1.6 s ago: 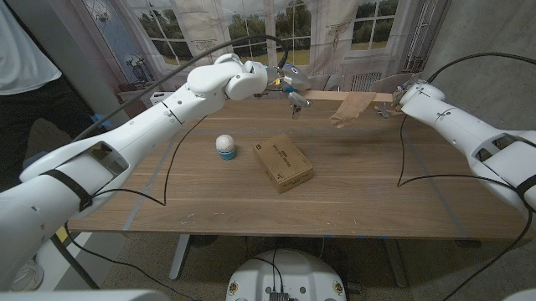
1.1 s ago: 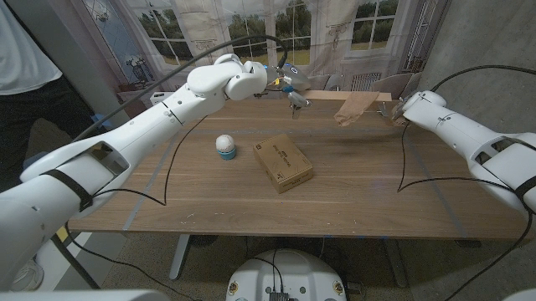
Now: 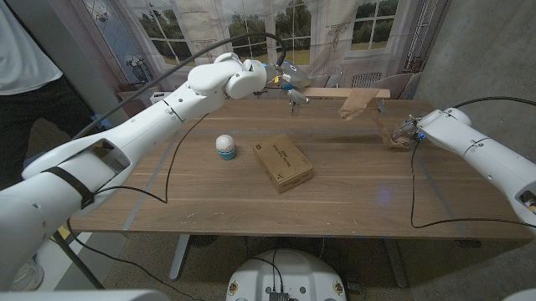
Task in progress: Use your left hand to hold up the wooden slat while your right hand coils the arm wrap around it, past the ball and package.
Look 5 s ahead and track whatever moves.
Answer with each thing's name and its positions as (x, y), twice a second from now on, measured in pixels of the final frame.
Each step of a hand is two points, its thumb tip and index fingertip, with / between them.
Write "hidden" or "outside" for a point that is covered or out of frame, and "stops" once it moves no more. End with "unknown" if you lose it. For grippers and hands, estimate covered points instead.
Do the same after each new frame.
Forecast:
wooden slat hanger with metal clips: (340, 94) (340, 92) (339, 90) (340, 91) (340, 90) (340, 89) (341, 91) (343, 92) (343, 94) (345, 97) (349, 100)
tan elastic bandage wrap: (372, 119) (375, 122) (379, 126) (383, 128) (386, 130) (386, 131) (389, 125) (392, 116) (394, 106) (392, 93) (387, 80)
left robot hand: (308, 101)/(309, 86) (307, 99)/(308, 84) (307, 97)/(308, 82) (308, 97)/(309, 82) (309, 96)/(310, 81) (310, 95)/(311, 80) (311, 97)/(312, 82) (312, 99)/(313, 84) (313, 100)/(314, 85) (316, 103)/(317, 87) (319, 106)/(320, 90)
right robot hand: (392, 137)/(397, 128) (397, 146)/(403, 136) (402, 154)/(410, 143) (409, 160)/(418, 148) (414, 163)/(427, 150) (417, 161)/(432, 148) (421, 142)/(437, 129) (424, 121)/(440, 107) (420, 106)/(438, 90) (413, 86)/(431, 68) (401, 61)/(417, 39)

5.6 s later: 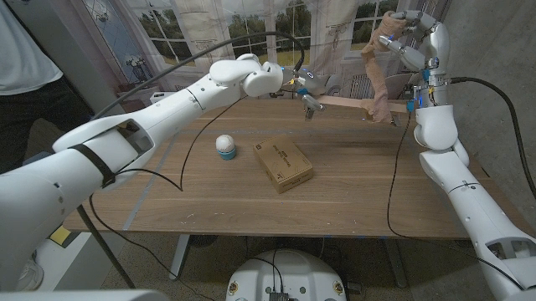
tan elastic bandage wrap: (378, 71) (371, 69) (359, 85) (353, 83) (355, 87) (357, 94) (358, 100) (358, 106) (358, 111) (357, 117) (357, 123)
right robot hand: (380, 38)/(393, 15) (365, 24)/(375, 1) (351, 18)/(359, 0) (339, 23)/(345, 3) (339, 35)/(344, 17) (345, 48)/(350, 33) (351, 61)/(356, 48) (355, 75)/(361, 62) (356, 86)/(360, 75) (359, 93)/(365, 82) (365, 104)/(370, 93)

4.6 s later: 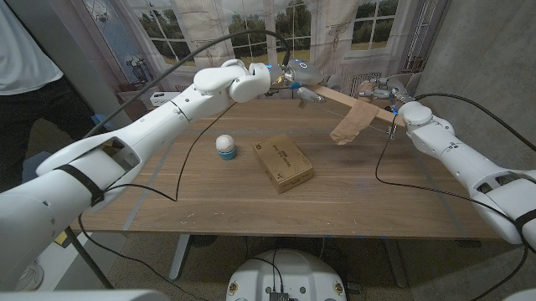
wooden slat hanger with metal clips: (354, 104) (353, 108) (355, 101) (354, 96) (352, 92) (349, 88) (347, 84) (346, 89) (343, 94) (340, 90) (345, 70)
tan elastic bandage wrap: (357, 118) (357, 125) (367, 120) (372, 119) (376, 122) (382, 125) (389, 128) (390, 133) (394, 136) (399, 125) (400, 103)
left robot hand: (324, 100)/(323, 83) (325, 102)/(323, 84) (325, 96)/(326, 79) (324, 93)/(326, 76) (322, 90)/(323, 74) (320, 87)/(321, 72) (317, 84)/(318, 69) (319, 88)/(321, 73) (320, 91)/(322, 76) (319, 89)/(322, 75) (322, 74)/(324, 61)
right robot hand: (360, 94)/(366, 83) (367, 107)/(371, 96) (375, 120)/(379, 112) (382, 130)/(386, 122) (391, 138)/(398, 128) (402, 145)/(412, 134) (413, 151)/(425, 140) (423, 146)/(438, 133) (433, 137)/(447, 123) (439, 120)/(452, 104) (441, 115)/(454, 98)

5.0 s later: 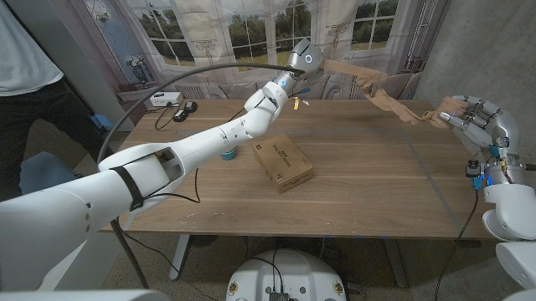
wooden slat hanger with metal clips: (345, 70) (367, 56) (378, 60) (379, 68) (377, 77) (376, 87) (376, 89) (377, 90) (381, 81) (381, 76) (379, 75)
tan elastic bandage wrap: (400, 103) (408, 96) (413, 92) (412, 84) (409, 76) (407, 67) (404, 68) (402, 72) (409, 73) (407, 79) (401, 86)
left robot hand: (322, 74)/(324, 61) (332, 66)/(331, 40) (340, 68)/(339, 45) (341, 74)/(341, 53) (341, 80)/(341, 62) (340, 87)/(342, 70) (340, 88)/(342, 72) (340, 88)/(342, 71) (341, 83)/(342, 66) (339, 79)/(340, 61) (338, 78)/(339, 60)
right robot hand: (441, 115)/(454, 98) (438, 115)/(450, 98) (435, 105)/(446, 85) (431, 86)/(443, 64) (428, 65)/(442, 42) (425, 44)/(440, 20) (417, 39)/(431, 18) (407, 39)/(420, 21) (406, 49)/(418, 35) (411, 64)/(416, 51) (406, 82)/(410, 69)

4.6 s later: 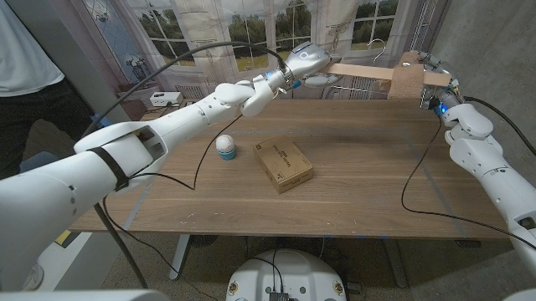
wooden slat hanger with metal clips: (381, 75) (379, 75) (377, 74) (374, 74) (374, 77) (374, 82) (375, 87) (375, 91) (376, 93) (377, 103) (377, 107)
tan elastic bandage wrap: (406, 80) (400, 87) (394, 94) (389, 101) (388, 106) (388, 109) (389, 112) (388, 115) (386, 118) (386, 123) (386, 125)
left robot hand: (339, 79)/(340, 60) (338, 78)/(339, 60) (336, 78)/(337, 59) (335, 78)/(336, 59) (334, 81)/(336, 62) (336, 85)/(337, 66) (338, 90)/(338, 72) (338, 93)/(336, 77) (338, 94)/(334, 80) (340, 104)/(333, 90) (339, 109)/(330, 97)
right robot hand: (412, 67)/(415, 54) (405, 85)/(408, 73) (398, 104)/(401, 92) (390, 122)/(394, 111) (390, 127)/(394, 117) (393, 122)/(398, 115) (399, 121)/(403, 115) (405, 121)/(408, 113) (410, 118)/(412, 109) (412, 118)/(413, 108) (416, 115)/(407, 101)

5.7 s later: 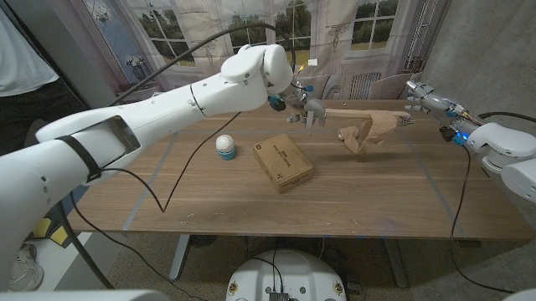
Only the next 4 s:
wooden slat hanger with metal clips: (358, 115) (348, 124) (334, 138) (319, 151) (307, 150) (299, 149) (298, 148) (313, 149) (313, 149)
tan elastic bandage wrap: (367, 130) (360, 136) (352, 146) (344, 156) (336, 154) (334, 152) (336, 150) (344, 147) (344, 147)
left robot hand: (322, 121)/(310, 116) (314, 128)/(303, 125) (304, 139)/(292, 137) (294, 149)/(281, 147) (284, 149)/(272, 148) (276, 148)/(260, 145) (271, 143)/(250, 138) (272, 134)/(256, 124) (276, 132)/(261, 123)
right robot hand: (405, 107)/(408, 83) (401, 101)/(405, 77) (398, 97)/(402, 72) (395, 93)/(399, 68) (393, 92)/(398, 65) stops

